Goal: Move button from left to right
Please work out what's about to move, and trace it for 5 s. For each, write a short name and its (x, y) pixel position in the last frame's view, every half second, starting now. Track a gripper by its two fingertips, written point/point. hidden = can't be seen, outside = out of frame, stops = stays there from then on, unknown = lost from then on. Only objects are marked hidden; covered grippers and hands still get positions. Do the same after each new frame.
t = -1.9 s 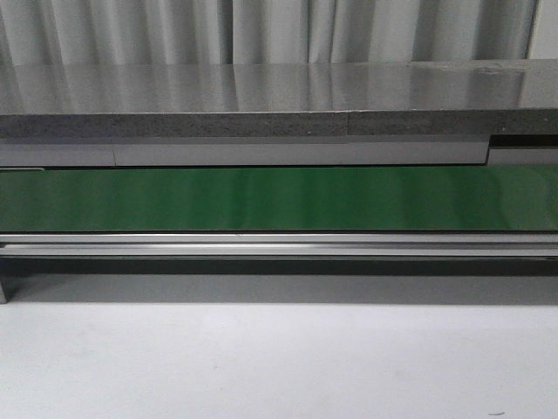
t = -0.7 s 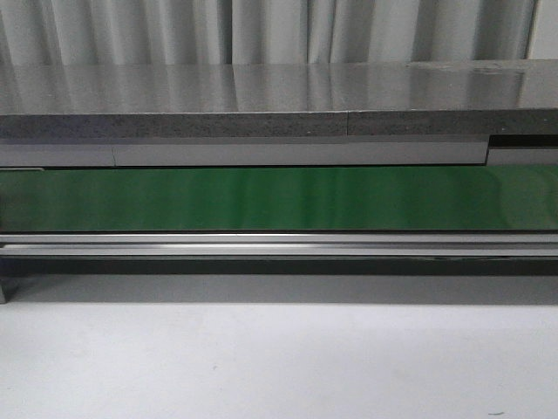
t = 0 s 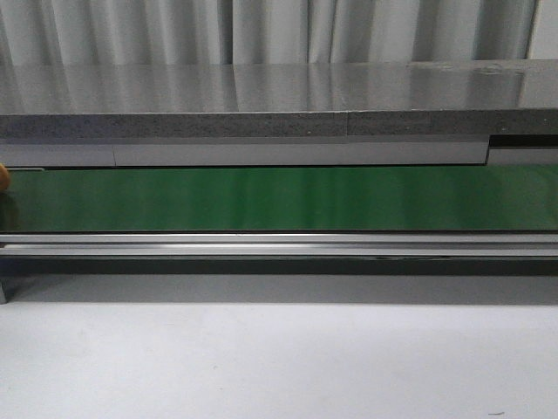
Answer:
yellow and black push button: (3, 180) (17, 186) (39, 190) (75, 190) (115, 190) (155, 190) (196, 190) (237, 189) (278, 189) (318, 189) (362, 189)
robot's right gripper: outside outside outside outside outside outside outside outside outside outside (522, 86)/outside

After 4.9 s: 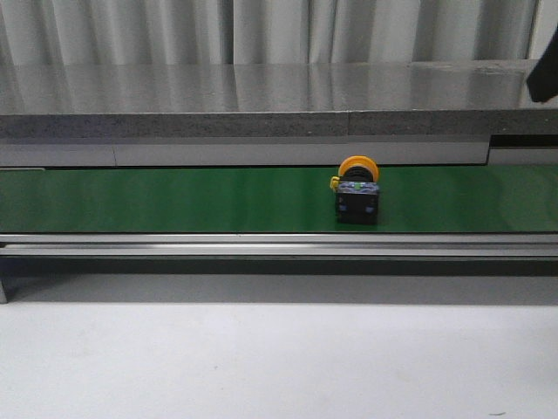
yellow and black push button: (357, 189) (400, 189) (441, 189) (453, 190) (476, 147) hidden hidden hidden hidden hidden hidden
robot's right gripper: (541, 87)/outside (424, 136)/(482, 148) (414, 163)/(471, 174) (421, 196)/(463, 203) (434, 159)/(476, 164) outside outside outside outside outside outside

